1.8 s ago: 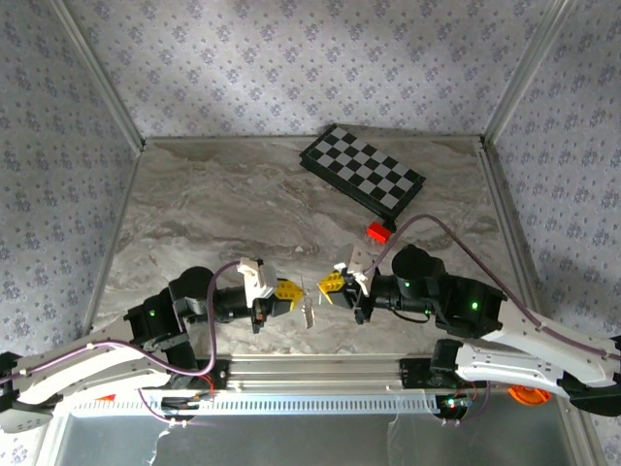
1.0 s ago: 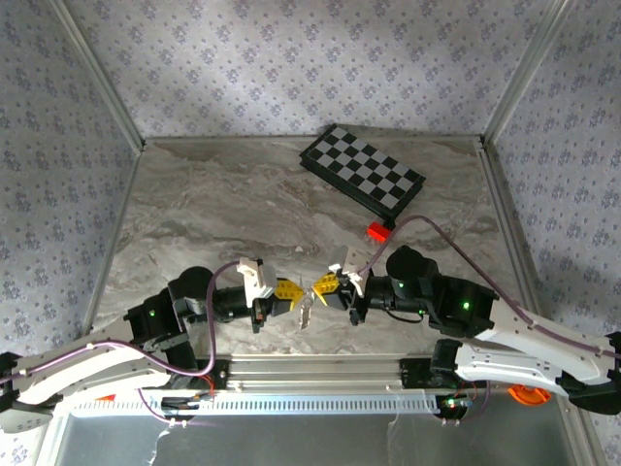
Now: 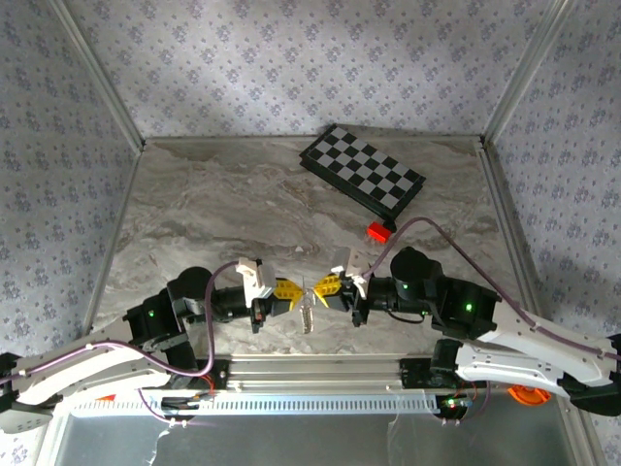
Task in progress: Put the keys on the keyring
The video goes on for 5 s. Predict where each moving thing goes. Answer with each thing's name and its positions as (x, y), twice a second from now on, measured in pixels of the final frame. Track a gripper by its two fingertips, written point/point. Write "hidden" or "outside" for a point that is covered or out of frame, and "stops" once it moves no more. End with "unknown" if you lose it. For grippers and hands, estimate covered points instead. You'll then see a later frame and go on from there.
small silver key: (314, 297) (313, 297) (312, 299) (312, 300) (313, 302) (313, 302) (311, 305) stops
robot's right gripper: (316, 290)/(316, 290) (314, 291)/(314, 290) (313, 292)/(313, 291) (314, 294)/(314, 294) (313, 296)/(313, 295) (313, 296)/(313, 296) (311, 297)/(311, 297) stops

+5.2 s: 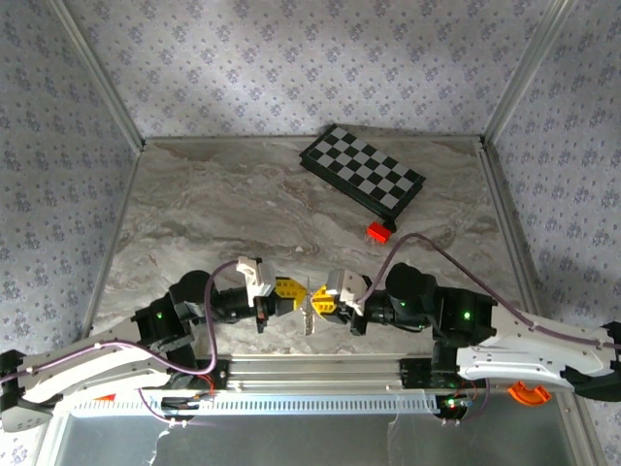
large metal keyring: (309, 310) (310, 312) (314, 313) (315, 312) (315, 312) (313, 313) (313, 317) (317, 318) (317, 314) stops
small silver key: (311, 309) (316, 308) (319, 309) (319, 310) (320, 311) (321, 314) (321, 319) (326, 317) (325, 313) stops
robot's left gripper: (305, 289)/(305, 290) (309, 287)/(309, 287) (313, 297)/(313, 297) (313, 297)/(313, 297) (313, 298)/(313, 298) (313, 298)/(314, 299) (310, 297)/(311, 303) (302, 289)/(304, 301) (313, 291)/(316, 302) (318, 294)/(319, 300) (319, 297)/(319, 299)
robot's right gripper: (313, 304)/(315, 298) (328, 300)/(330, 290) (326, 302)/(327, 291) (320, 303)/(322, 293) (318, 303)/(319, 294) (317, 302)/(317, 300) (318, 306)/(318, 306) (323, 302)/(323, 302) stops

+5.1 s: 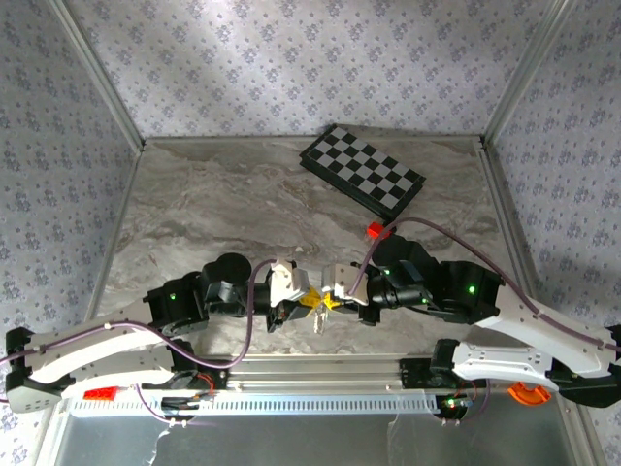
large metal keyring: (320, 311) (324, 313) (325, 315) (322, 315) (325, 314) (328, 314) (328, 313) (329, 313) stops
small silver key: (324, 313) (327, 315) (328, 316) (329, 315) (329, 320) (331, 327) (330, 325) (331, 326) stops
robot's left gripper: (319, 297)/(320, 300) (322, 300)/(322, 300) (323, 301)/(323, 301) (326, 299)/(326, 299) (325, 300)/(325, 300) (325, 298)/(325, 298) (325, 298)/(325, 298) (321, 284)/(323, 295) (322, 294)/(324, 306) (330, 295)/(331, 305) (333, 299)/(334, 303)
robot's right gripper: (326, 300)/(326, 300) (326, 300)/(326, 299) (327, 308)/(327, 296) (332, 302)/(333, 286) (330, 301)/(330, 296) (329, 304)/(329, 296) (329, 300)/(329, 300) (334, 298)/(334, 298) (336, 306)/(336, 306) stops

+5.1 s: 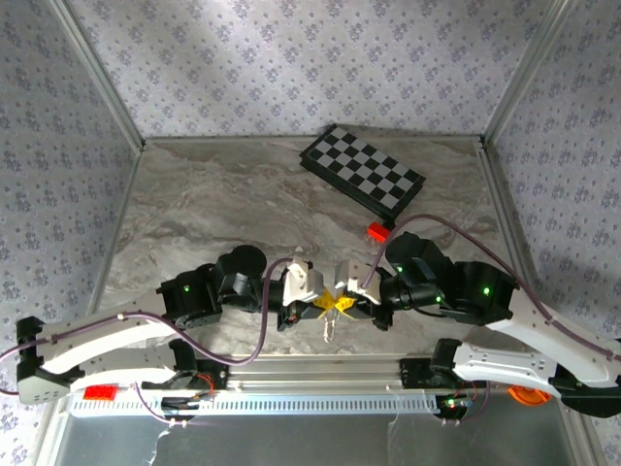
robot's right gripper: (337, 305)/(337, 305) (336, 311)/(336, 299) (337, 309)/(338, 291) (340, 297)/(340, 293) (341, 296)/(341, 295) (341, 295)/(342, 295) (341, 296)/(341, 295) (342, 303)/(342, 296) (351, 306)/(353, 287) (346, 304)/(347, 287) (341, 304)/(342, 294)

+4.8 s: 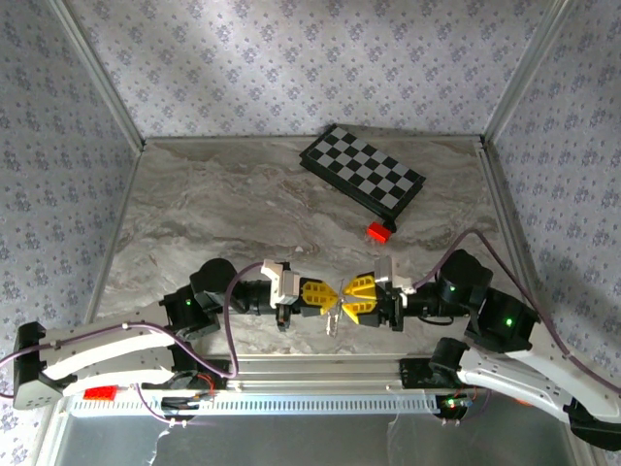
small silver key: (334, 325) (332, 327) (330, 327) (334, 314) (332, 316) (334, 320) (335, 322) (330, 324) (321, 327) (327, 326) (332, 324)
robot's left gripper: (337, 296)/(337, 296) (337, 295)/(337, 295) (335, 284)/(336, 296) (321, 278)/(324, 293) (325, 280)/(328, 295) (331, 285)/(333, 292) (331, 291)/(331, 291) (331, 293)/(331, 293) (331, 293)/(331, 293) (333, 294)/(333, 294) (339, 292)/(339, 293)
robot's right gripper: (341, 306)/(342, 292) (339, 301)/(339, 298) (340, 296)/(340, 296) (343, 287)/(343, 287) (339, 294)/(339, 294) (338, 296)/(338, 295) (337, 295)/(337, 295) (339, 300)/(339, 294) (339, 298)/(339, 297) (338, 299)/(339, 299) (350, 309)/(351, 295)

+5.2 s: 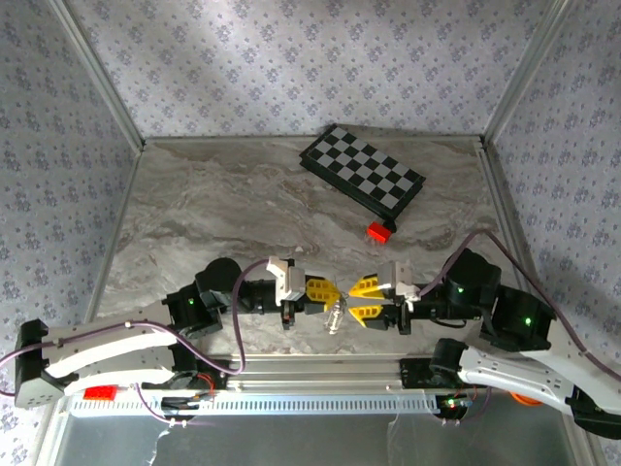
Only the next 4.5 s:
robot's left gripper: (339, 292)/(339, 292) (339, 292)/(339, 292) (338, 293)/(338, 293) (338, 293)/(338, 293) (337, 290)/(338, 294) (327, 270)/(331, 285) (329, 286)/(332, 298) (331, 291)/(332, 297) stops
robot's right gripper: (348, 309)/(348, 294) (342, 306)/(343, 290) (339, 299)/(339, 292) (338, 299)/(339, 294) (340, 298)/(340, 297) (341, 290)/(342, 290) (340, 292)/(340, 291) (338, 298)/(338, 298) stops

